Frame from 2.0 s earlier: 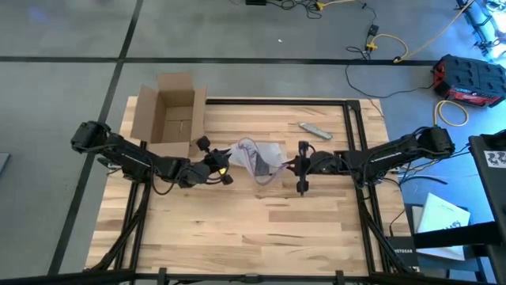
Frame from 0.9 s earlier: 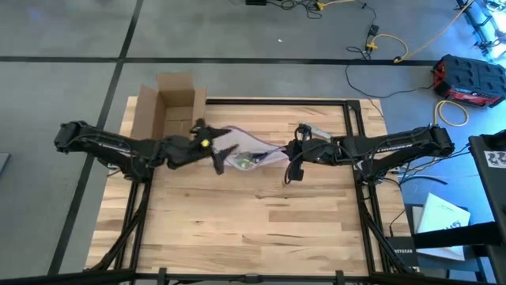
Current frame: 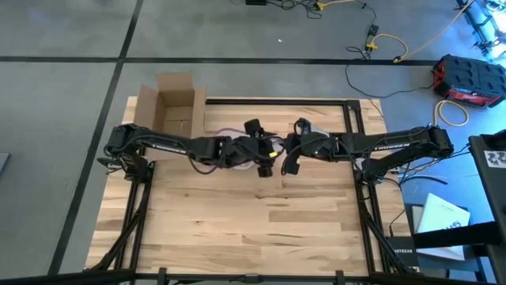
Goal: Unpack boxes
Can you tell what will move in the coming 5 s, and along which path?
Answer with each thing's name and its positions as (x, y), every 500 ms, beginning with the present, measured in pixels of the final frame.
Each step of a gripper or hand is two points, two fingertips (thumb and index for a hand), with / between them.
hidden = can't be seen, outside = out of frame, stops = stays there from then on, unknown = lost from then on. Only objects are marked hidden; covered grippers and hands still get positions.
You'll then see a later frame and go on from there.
translucent pouch with purple zipper: (247, 150) (247, 150) (247, 151) (247, 151) (247, 151) (248, 149) (249, 146) (250, 145) (252, 144) (255, 146) (268, 147)
robot's left gripper: (277, 133)/(281, 149) (276, 131)/(280, 145) (279, 138)/(279, 140) (279, 139)/(279, 140) (279, 138)/(279, 139) (277, 137)/(277, 137) (275, 138)/(275, 138) (271, 137)/(271, 137) (261, 139)/(261, 139) (256, 134)/(256, 134) (254, 133)/(254, 133)
robot's right gripper: (277, 142)/(277, 142) (277, 142)/(277, 142) (277, 142)/(277, 142) (277, 142)/(277, 142) (277, 142)/(277, 142) (279, 140)/(279, 140) (280, 139)/(280, 139) (280, 139)/(280, 139) (281, 139)/(281, 139) (284, 140)/(284, 140) (300, 137)/(300, 137)

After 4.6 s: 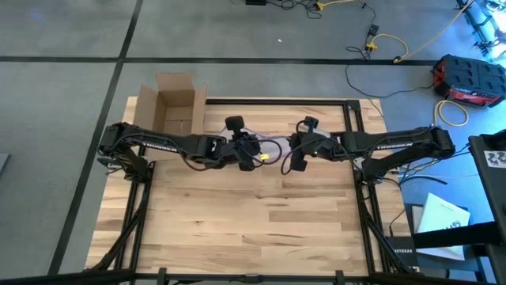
translucent pouch with purple zipper: (256, 146) (270, 148) (285, 149) (296, 153) (299, 158) (292, 159) (283, 158) (283, 158) (284, 158) (291, 171) (302, 186)
robot's left gripper: (255, 133)/(255, 133) (254, 133)/(254, 133) (254, 133)/(254, 133) (254, 131)/(254, 131) (254, 129)/(254, 129) (256, 133)/(256, 133) (246, 125)/(246, 125) (244, 128)/(244, 128) (245, 126)/(245, 126) (250, 147)/(250, 147) (259, 172)/(259, 172)
robot's right gripper: (287, 138)/(287, 138) (303, 137)/(303, 137) (321, 138)/(321, 138) (337, 144)/(337, 144) (345, 149)/(345, 149) (343, 149)/(343, 149) (324, 152)/(324, 152) (319, 148)/(319, 148) (323, 154)/(323, 154) (335, 173)/(335, 173) (348, 185)/(348, 185)

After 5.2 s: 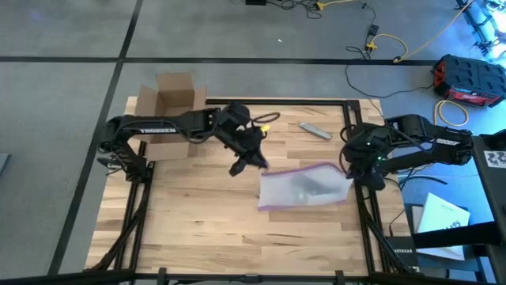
translucent pouch with purple zipper: (304, 186) (304, 121) (304, 138) (308, 153) (308, 154) (309, 154) (311, 154) (310, 156) (306, 163) (304, 168) (304, 168)
robot's left gripper: (267, 166)/(267, 166) (284, 104)/(284, 104) (282, 132)/(282, 133) (282, 163)/(282, 165) (287, 176)/(287, 178) (286, 168)/(286, 178) (281, 148)/(284, 163) (280, 152)/(283, 166) (280, 156)/(283, 171) (281, 150)/(283, 166) (277, 150)/(278, 167)
robot's right gripper: (347, 179)/(347, 179) (341, 120)/(341, 120) (336, 157)/(335, 153) (330, 147)/(332, 139) (311, 141)/(315, 134) (309, 146)/(313, 140) (310, 142)/(315, 137) (310, 148)/(315, 145) (307, 168)/(309, 166) (302, 174)/(305, 168) (296, 170)/(299, 158)

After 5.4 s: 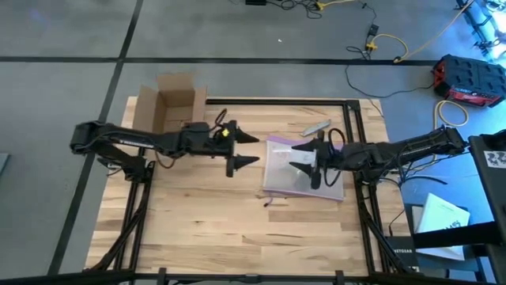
brown cardboard box: (172, 118) (172, 118) (172, 118) (172, 118) (172, 118) (172, 118) (172, 118) (172, 118) (170, 118) (169, 110) (188, 81)
robot's left gripper: (260, 142)/(260, 158) (236, 129)/(235, 146) (210, 112)/(213, 130) (182, 99)/(192, 113) (145, 86)/(162, 89) (144, 95)/(161, 96) (147, 96)/(164, 98) (147, 96)/(164, 98) (147, 96)/(164, 98) (158, 97)/(173, 99) (164, 82)/(166, 90)
robot's right gripper: (290, 163)/(292, 149) (282, 150)/(286, 136) (259, 141)/(265, 129) (237, 126)/(242, 113) (221, 103)/(228, 96) (209, 102)/(216, 99) (201, 98)/(207, 97) (202, 101)/(209, 100) (196, 118)/(201, 116) (196, 112)/(196, 112) (219, 83)/(219, 83)

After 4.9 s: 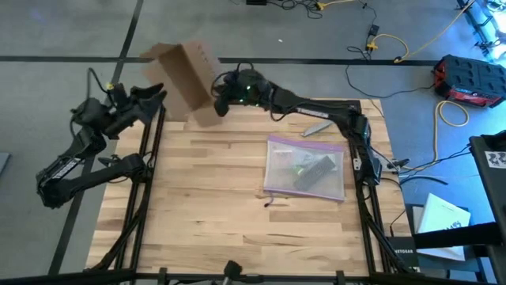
brown cardboard box: (185, 82) (199, 78) (213, 73) (226, 64) (249, 59) (229, 82) (215, 105) (213, 129) (215, 148) (220, 155) (224, 161)
human hand: outside outside outside (267, 243)/(272, 230) (274, 212)/(280, 199) (252, 257)/(256, 247) (238, 283)/(241, 276) outside outside outside outside
robot's left gripper: (165, 84)/(170, 91) (166, 85)/(169, 92) (181, 115)/(183, 127) (183, 116)/(186, 129) (192, 120)/(196, 132) (195, 121)/(198, 134) (190, 117)/(191, 132) (191, 119)/(193, 133) (198, 139)/(204, 149) (205, 149)/(209, 159) (207, 161)/(208, 172)
robot's right gripper: (212, 87)/(213, 87) (240, 91)/(240, 91) (241, 89)/(241, 89) (250, 52)/(250, 52) (261, 48)/(261, 48) (241, 72)/(241, 72) (228, 121)/(228, 121) (232, 154)/(232, 154) (237, 173)/(237, 173) (247, 184)/(245, 179) (234, 140)/(234, 132)

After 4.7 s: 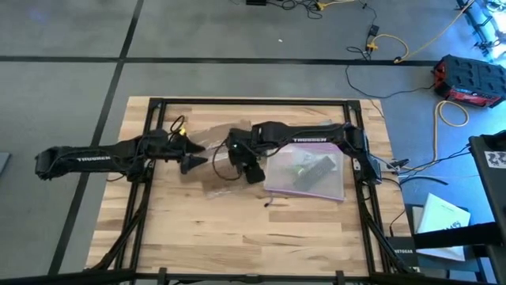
gray utility knife: (316, 127) (316, 127) (316, 127) (316, 127) (316, 127) (316, 127) (317, 128) (317, 128) (308, 124) (300, 127) (295, 139)
human hand: outside outside (329, 282)/(334, 273) outside (348, 277)/(357, 267) (347, 278)/(355, 268) (345, 279)/(353, 269) outside outside outside outside
robot's left gripper: (206, 152)/(209, 162) (207, 163)/(208, 174) (209, 154)/(210, 165) (209, 148)/(211, 160) (208, 142)/(211, 154) (208, 142)/(211, 154) (208, 143)/(211, 154) (208, 143)/(211, 154) (209, 165)/(208, 177) (202, 178)/(201, 189) (201, 158)/(202, 170)
robot's right gripper: (243, 169)/(241, 161) (249, 122)/(250, 115) (287, 113)/(288, 107) (305, 117)/(305, 113) (320, 128)/(319, 119) (320, 133)/(319, 122) (319, 134)/(319, 127) (318, 129)/(319, 124) (317, 127)/(316, 122) (309, 129)/(308, 123) (297, 139)/(294, 134)

